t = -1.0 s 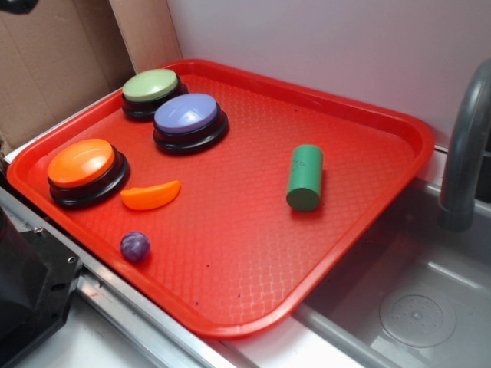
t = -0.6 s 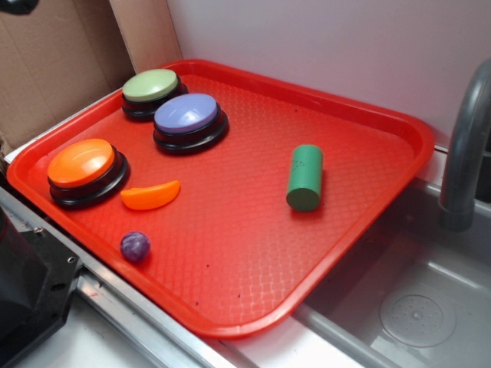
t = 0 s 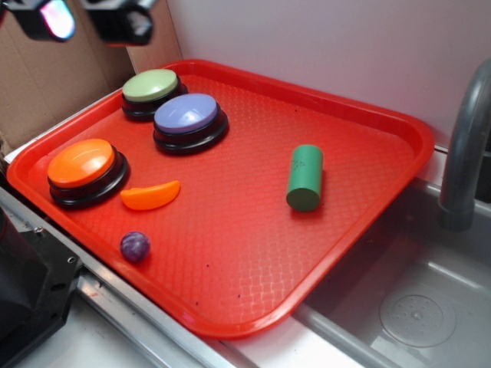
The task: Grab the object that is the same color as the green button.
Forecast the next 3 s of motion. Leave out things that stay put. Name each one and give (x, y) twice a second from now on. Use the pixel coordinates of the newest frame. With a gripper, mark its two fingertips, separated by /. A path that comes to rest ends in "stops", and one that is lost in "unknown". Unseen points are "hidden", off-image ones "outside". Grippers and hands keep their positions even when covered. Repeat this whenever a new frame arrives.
green cylinder: (305, 178) (305, 178) (305, 178) (303, 179) (294, 175) (270, 145) (236, 89)
robot's right gripper: (78, 48)/(138, 51) (173, 94)/(245, 83) (256, 159)/(327, 154) (278, 191)/(345, 190) (286, 203)/(336, 201) (252, 171)/(298, 175) (201, 76)/(240, 89)

